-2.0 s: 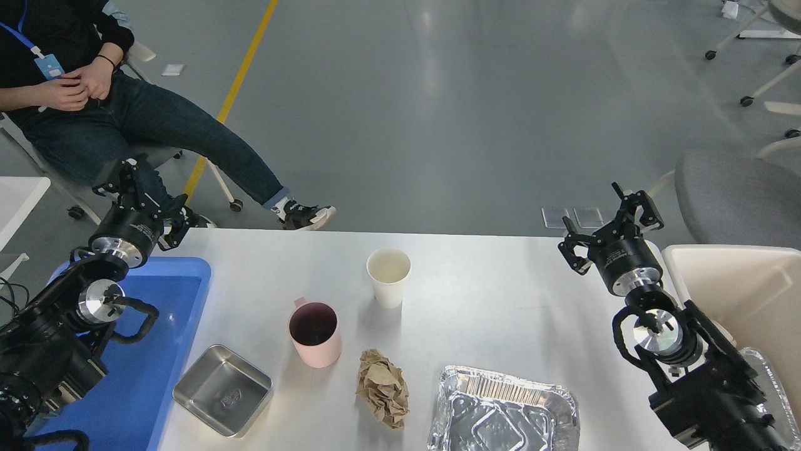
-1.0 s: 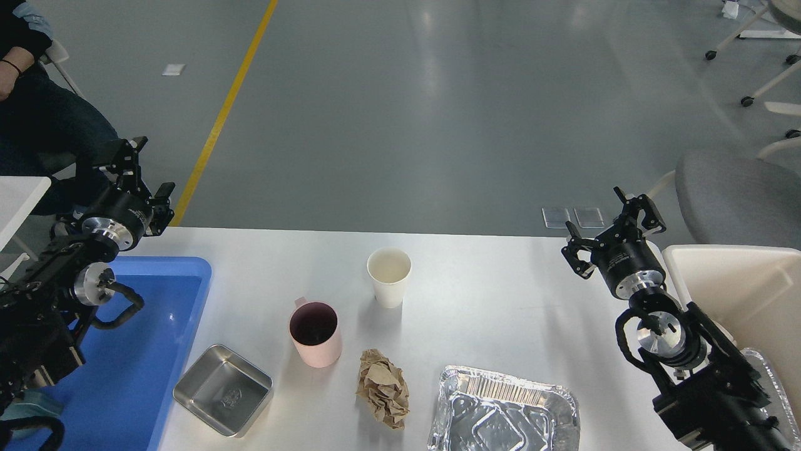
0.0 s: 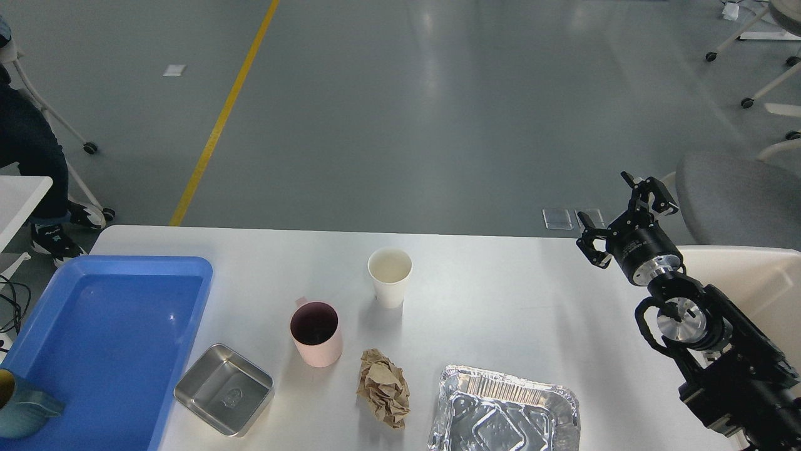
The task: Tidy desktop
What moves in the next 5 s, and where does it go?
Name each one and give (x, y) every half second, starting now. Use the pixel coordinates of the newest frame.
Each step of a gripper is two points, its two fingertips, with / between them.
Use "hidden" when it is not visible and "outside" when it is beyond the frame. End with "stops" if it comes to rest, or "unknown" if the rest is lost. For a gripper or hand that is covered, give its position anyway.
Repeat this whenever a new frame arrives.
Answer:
robot's left gripper: outside outside outside (112, 238)/(64, 253) (212, 266)/(165, 271) (274, 298)/(229, 299) (300, 311)/(255, 310) (320, 323)/(276, 322) (321, 323)/(293, 322) (309, 329)/(304, 329) (297, 322)/(297, 322)
robot's right gripper: (621, 169)/(582, 206) (618, 164)/(581, 202) (627, 165)/(591, 204) (637, 166)/(600, 206) (649, 166)/(612, 206) (661, 163)/(624, 203) (671, 160)/(633, 201) (675, 159)/(636, 200) stops

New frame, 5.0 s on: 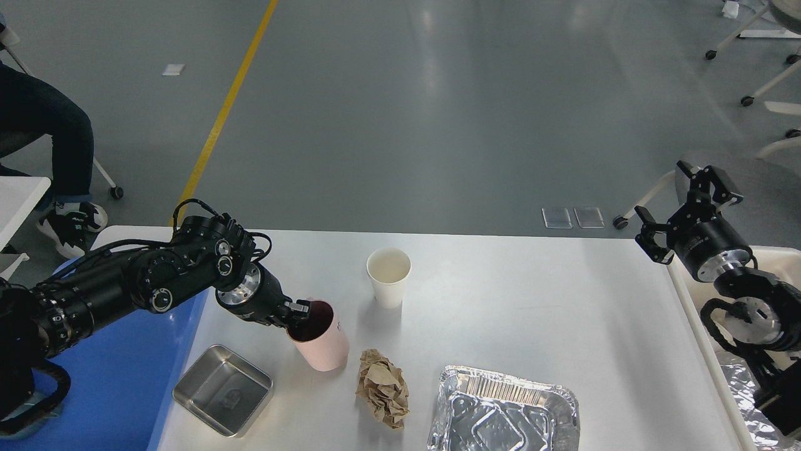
pink mug: (317, 335) (284, 251) (223, 137) (156, 67) (101, 182) (125, 311) (75, 352) (77, 378) (92, 392) (102, 400) (101, 414)
robot's left gripper: (298, 324)/(298, 324) (266, 269)/(266, 269) (181, 123)/(181, 123) (119, 75)/(119, 75) (70, 189)/(70, 189) (105, 304)/(105, 304) (46, 345)/(46, 345) (55, 376)/(55, 376) (67, 400)/(67, 400) (81, 389)/(81, 389) (92, 399)/(74, 399)
robot's right gripper: (678, 159)/(639, 200) (680, 159)/(641, 200) (685, 158)/(647, 199) (689, 155)/(650, 196) (690, 148)/(651, 190) (690, 141)/(651, 184) stops

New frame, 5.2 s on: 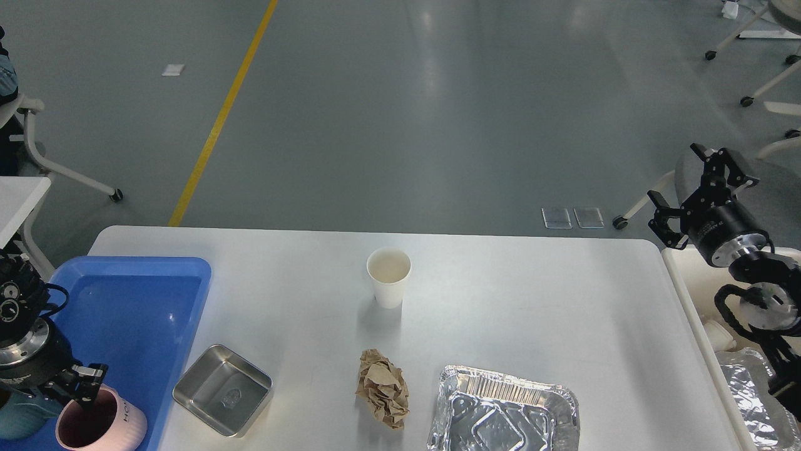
robot's left gripper: (100, 399)/(55, 398) (113, 325)/(53, 330) (195, 199)/(158, 225) (187, 78)/(168, 114) (120, 119)/(89, 148) (12, 194)/outside (66, 235)/(15, 250) (197, 306)/(149, 311) (228, 320)/(182, 326) (193, 342)/(141, 347) (216, 344)/(165, 348)

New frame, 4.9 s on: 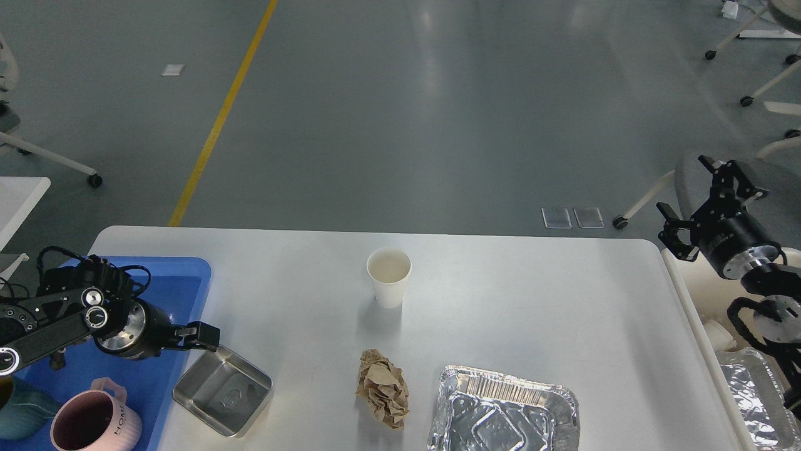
small stainless steel tray: (223, 391) (223, 391) (223, 391) (223, 391) (224, 383) (228, 351) (233, 311) (232, 237) (235, 173) (204, 187) (136, 233)
robot's left gripper: (212, 343)/(161, 347) (209, 353)/(157, 356) (220, 359)/(170, 362) (210, 366)/(184, 366) (183, 365)/(179, 365) (184, 358)/(184, 358) (194, 304)/(194, 304) (187, 243)/(187, 243) (192, 183)/(192, 183) (149, 196)/(149, 196) (80, 251)/(80, 251)

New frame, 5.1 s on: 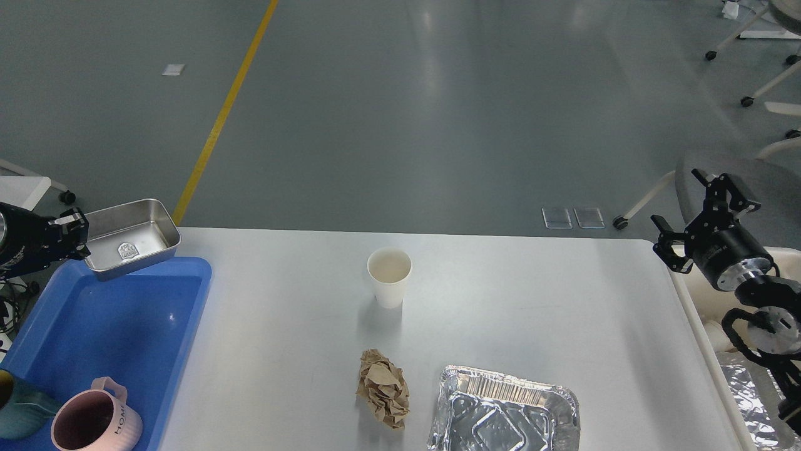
small stainless steel tray: (128, 238) (99, 268) (104, 293) (130, 300) stops
robot's left gripper: (75, 255)/(75, 255) (41, 294)/(41, 294) (59, 316)/(59, 316) (98, 324)/(95, 328) (94, 315)/(65, 344) (117, 240)/(88, 283) (191, 125)/(181, 167) (202, 135)/(234, 178) (242, 155)/(287, 186) (236, 165)/(283, 194) (205, 167)/(251, 196)
robot's right gripper: (692, 167)/(655, 209) (677, 172)/(640, 213) (672, 173)/(636, 214) (671, 176)/(636, 217) (671, 177)/(636, 217) (671, 176)/(636, 217) (673, 179)/(637, 220) (670, 188)/(636, 229) (661, 193)/(627, 233) (645, 187)/(609, 226) (611, 190)/(588, 235)

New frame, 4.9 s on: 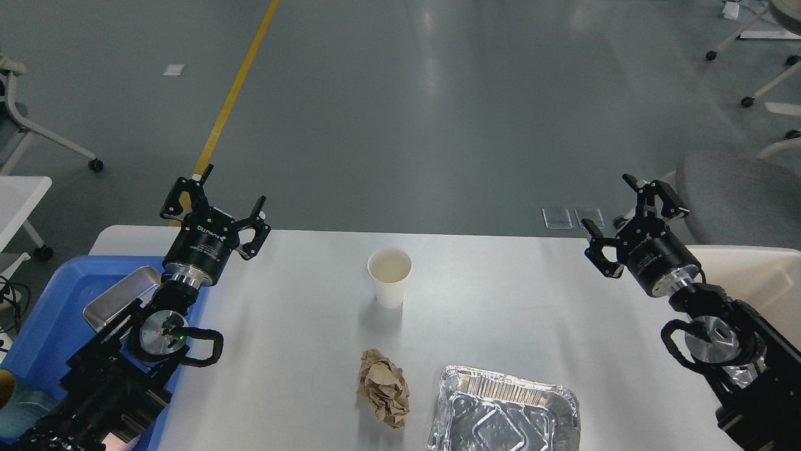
robot's left gripper: (210, 167)/(257, 196) (185, 188)/(231, 217) (166, 193)/(212, 222) (165, 191)/(210, 220) (165, 191)/(211, 221) (165, 193)/(210, 223) (163, 195)/(208, 224) (162, 194)/(207, 223) (165, 194)/(209, 224) (150, 194)/(194, 225) (142, 193)/(187, 225)
robot's right gripper: (612, 181)/(581, 223) (698, 216)/(701, 263) outside outside outside outside outside (768, 321)/outside (704, 359)/(755, 385) (651, 389)/(696, 411) (627, 395)/(669, 419)

